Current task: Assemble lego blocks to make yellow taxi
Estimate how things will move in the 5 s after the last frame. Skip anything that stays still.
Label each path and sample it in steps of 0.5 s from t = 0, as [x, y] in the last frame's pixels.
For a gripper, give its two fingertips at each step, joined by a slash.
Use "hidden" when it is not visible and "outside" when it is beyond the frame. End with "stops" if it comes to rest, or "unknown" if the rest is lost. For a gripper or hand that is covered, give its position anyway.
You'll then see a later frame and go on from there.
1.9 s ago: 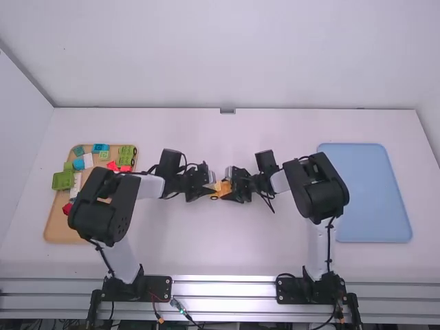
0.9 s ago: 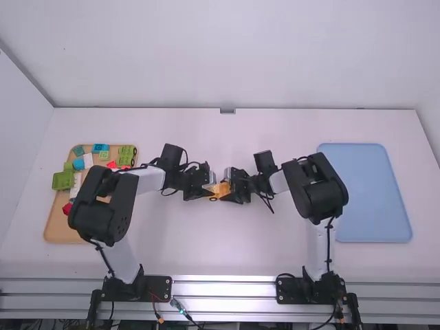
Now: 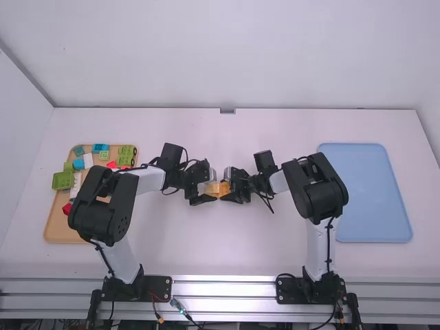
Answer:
robot's left gripper: [214, 175]/[216, 199] [217, 183]/[217, 183] [217, 184]/[217, 184] [218, 185]/[218, 185] [217, 188]/[217, 188] [216, 189]/[216, 189] [216, 187]/[216, 187] [200, 142]/[204, 168] [172, 140]/[182, 157] [164, 144]/[177, 156] [127, 163]/[141, 152]
robot's right gripper: [221, 197]/[222, 183] [221, 197]/[222, 183] [221, 197]/[221, 183] [221, 197]/[222, 183] [221, 197]/[222, 183] [221, 197]/[222, 183] [221, 197]/[222, 183] [221, 197]/[222, 182] [222, 198]/[224, 175] [232, 194]/[237, 170] [234, 181]/[240, 155]

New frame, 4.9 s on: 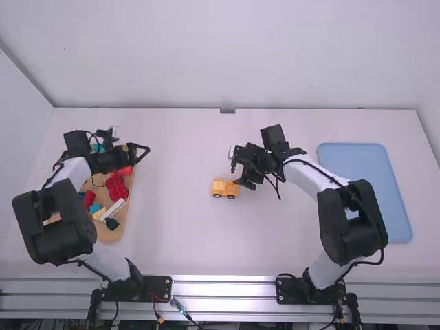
robot's left gripper: [136, 155]/[150, 150] [109, 187]/[119, 166] [71, 204]/[91, 180] [81, 213]/[91, 193] [91, 219]/[96, 207] [98, 216]/[103, 202] [100, 217]/[107, 201] [102, 220]/[106, 204] [104, 218]/[107, 205] [104, 216]/[105, 210] [100, 220]/[104, 207]
robot's right gripper: [234, 182]/[240, 156] [233, 176]/[239, 150] [231, 173]/[237, 147] stops

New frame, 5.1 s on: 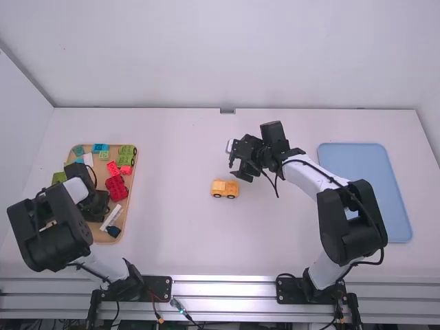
robot's left gripper: [100, 220]/[103, 208] [99, 216]/[101, 212] [99, 217]/[101, 213] [119, 165]/[123, 162] [182, 153]/[187, 156] [207, 150]/[211, 154] [210, 155]/[213, 159] [213, 156]/[216, 160] [216, 154]/[219, 158] [217, 155]/[220, 159] [208, 147]/[227, 167]
robot's right gripper: [231, 172]/[236, 145] [231, 172]/[236, 145] [231, 172]/[236, 145] [224, 158]/[236, 134] [224, 144]/[241, 132] [226, 152]/[236, 145] [214, 159]/[221, 151] [213, 158]/[220, 152] [214, 157]/[220, 153] [214, 156]/[218, 153] [218, 152]/[222, 150]

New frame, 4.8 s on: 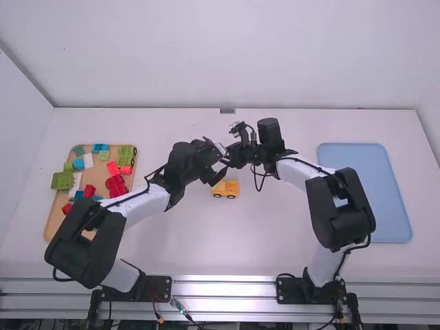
small yellow brick: hidden hidden [226, 157] [224, 160] [222, 160] [222, 159] [223, 162] [231, 168] [245, 175] [256, 183] [257, 189]
robot's left gripper: [210, 144]/[228, 165] [202, 147]/[219, 166] [212, 153]/[218, 174] [217, 150]/[219, 173] [219, 156]/[220, 169] [222, 160]/[223, 167] [222, 161]/[222, 167] [233, 166]/[234, 173] [242, 171]/[243, 178] [255, 178]/[256, 185] [253, 186]/[254, 193]
robot's right gripper: [214, 156]/[217, 154] [226, 153]/[229, 149] [226, 161]/[226, 154] [221, 164]/[221, 156] [220, 163]/[220, 156] [220, 162]/[219, 155] [220, 170]/[219, 146] [250, 149]/[270, 136] [280, 148]/[311, 146] [296, 158]/[328, 161] [298, 158]/[330, 163]

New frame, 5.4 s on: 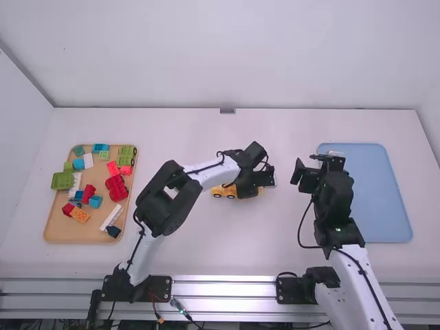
robot's left gripper: [252, 188]/[253, 194] [251, 178]/[255, 203] [233, 145]/[240, 170] [205, 135]/[217, 155] [171, 130]/[194, 143] [167, 138]/[188, 148] [167, 138]/[188, 148] [167, 139]/[188, 149] [169, 139]/[189, 150] [169, 134]/[189, 145] [169, 135]/[189, 146]
robot's right gripper: [298, 159]/[330, 163] [298, 159]/[329, 163] [291, 159]/[322, 159] [262, 160]/[286, 146] [253, 189]/[260, 165] [256, 201]/[256, 176] [252, 201]/[252, 176] [253, 203]/[254, 179] [254, 193]/[254, 188] [249, 185]/[254, 182] [255, 183]/[261, 186]

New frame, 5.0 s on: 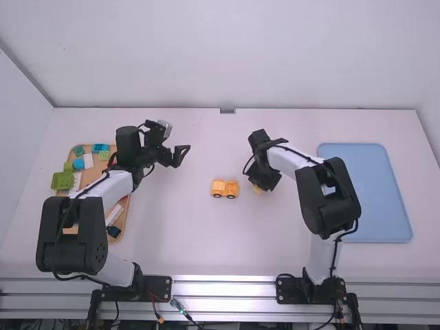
robot's left gripper: [169, 135]/[189, 146] [169, 135]/[190, 147] [169, 136]/[190, 147] [169, 137]/[190, 148] [169, 136]/[190, 148] [174, 138]/[193, 152] [200, 153]/[205, 180] [224, 173]/[223, 200] [226, 172]/[225, 198] stops
robot's right gripper: [255, 183]/[261, 186] [262, 187]/[264, 194] [259, 184]/[260, 194] [262, 182]/[265, 199] [255, 150]/[281, 159] [262, 160]/[278, 142] [266, 173]/[265, 149] [261, 179]/[259, 155] [257, 194]/[257, 170] [257, 199]/[259, 177] [257, 199]/[258, 180]

